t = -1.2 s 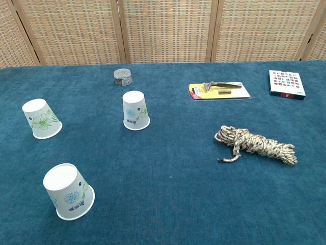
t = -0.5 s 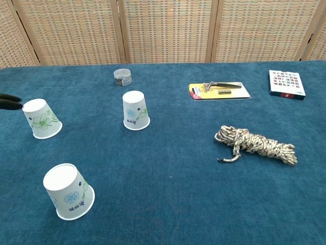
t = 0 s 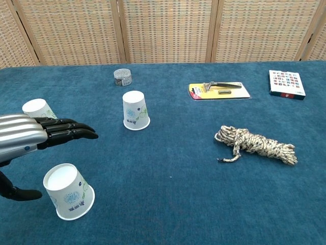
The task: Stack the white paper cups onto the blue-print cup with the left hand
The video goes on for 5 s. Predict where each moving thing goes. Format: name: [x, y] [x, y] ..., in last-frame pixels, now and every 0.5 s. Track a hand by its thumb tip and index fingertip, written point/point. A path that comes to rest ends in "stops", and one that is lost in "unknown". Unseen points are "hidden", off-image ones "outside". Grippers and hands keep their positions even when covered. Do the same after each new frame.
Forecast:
white paper cup with blue flower print: [69, 192] [68, 191] [83, 132] [111, 85] [132, 77] [136, 91] [135, 109] stops
white paper cup with green flower print: [42, 119] [42, 119] [42, 119] [42, 119] [42, 119] [42, 119] [42, 119] [42, 119] [42, 119] [43, 118] [48, 99]
left robot hand: [42, 194]/[98, 137] [51, 197]/[82, 166] [69, 139]/[90, 113] [101, 90]/[115, 65] [125, 81]/[135, 57] [128, 83]/[141, 54] [125, 84]/[144, 43] [56, 94]/[78, 49] [29, 116]/[50, 75] [36, 123]/[49, 99] [44, 105]/[52, 83]

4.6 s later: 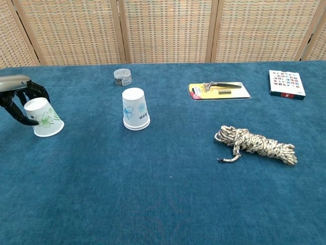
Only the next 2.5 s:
white paper cup with green flower print: [44, 117] [49, 94] [103, 62] [123, 77] [131, 84] [134, 104]
left robot hand: [39, 123]/[49, 103] [45, 101]/[53, 78] [99, 68]/[107, 44] [119, 82]/[126, 58] [126, 87]/[138, 64] [108, 63]/[122, 11]

